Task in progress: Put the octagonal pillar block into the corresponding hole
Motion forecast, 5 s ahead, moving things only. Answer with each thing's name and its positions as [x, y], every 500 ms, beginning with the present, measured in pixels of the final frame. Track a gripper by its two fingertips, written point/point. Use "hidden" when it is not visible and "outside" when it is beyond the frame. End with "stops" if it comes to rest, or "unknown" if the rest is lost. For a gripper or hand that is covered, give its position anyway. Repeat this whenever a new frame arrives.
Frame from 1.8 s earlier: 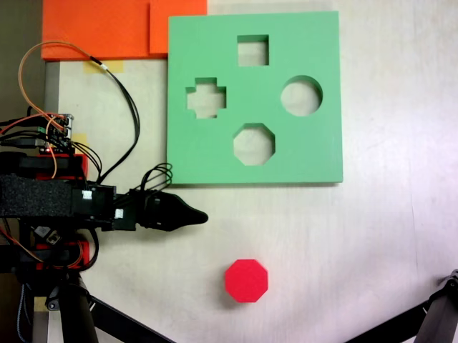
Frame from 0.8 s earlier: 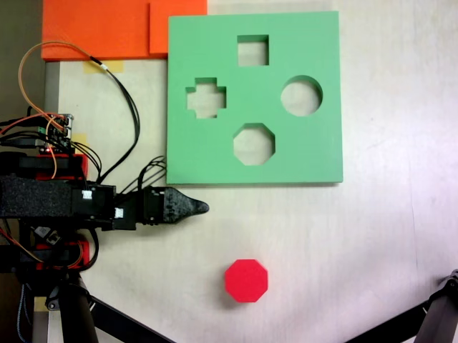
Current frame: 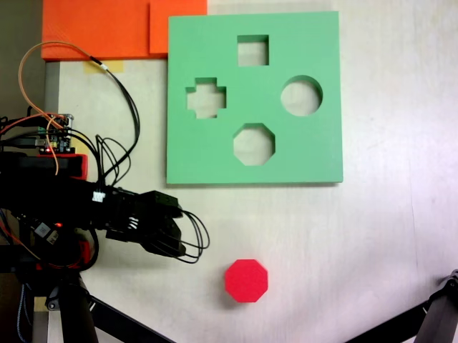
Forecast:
red octagonal block: [246, 281] [246, 281] [246, 281] [246, 281] [246, 281] [247, 279] [250, 252] [253, 218] [253, 179] [249, 143] [247, 139]
gripper: [184, 239]/[157, 217] [240, 267]/[200, 227] [256, 293]/[212, 241] [259, 302]/[215, 247] [256, 301]/[215, 249] [247, 290]/[215, 250] [246, 286]/[215, 248] [252, 257]/[215, 221] [254, 166]/[206, 147] [258, 157]/[212, 139] [256, 152]/[210, 135]

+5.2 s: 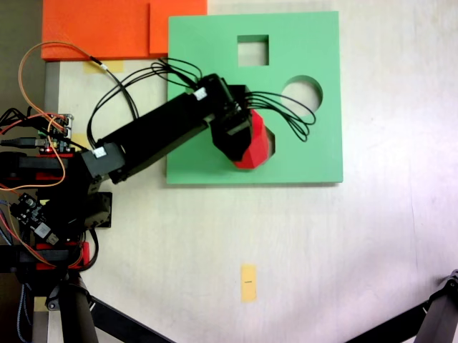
gripper: [257, 151]/[211, 134] [261, 145]/[215, 130] [261, 146]/[215, 130] [261, 145]/[215, 131] [259, 145]/[213, 131] [253, 156]/[207, 141] [259, 167]/[208, 148] [264, 174]/[209, 152] [275, 155]/[201, 133] [225, 159]/[163, 152] [229, 200]/[190, 196]

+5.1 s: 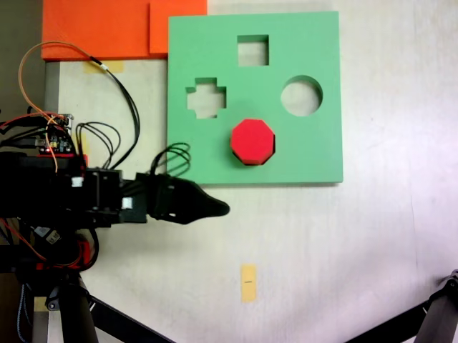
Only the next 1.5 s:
gripper: [229, 203]/[189, 199] [218, 206]/[195, 207] [202, 208]/[172, 210] [202, 208]/[172, 210]

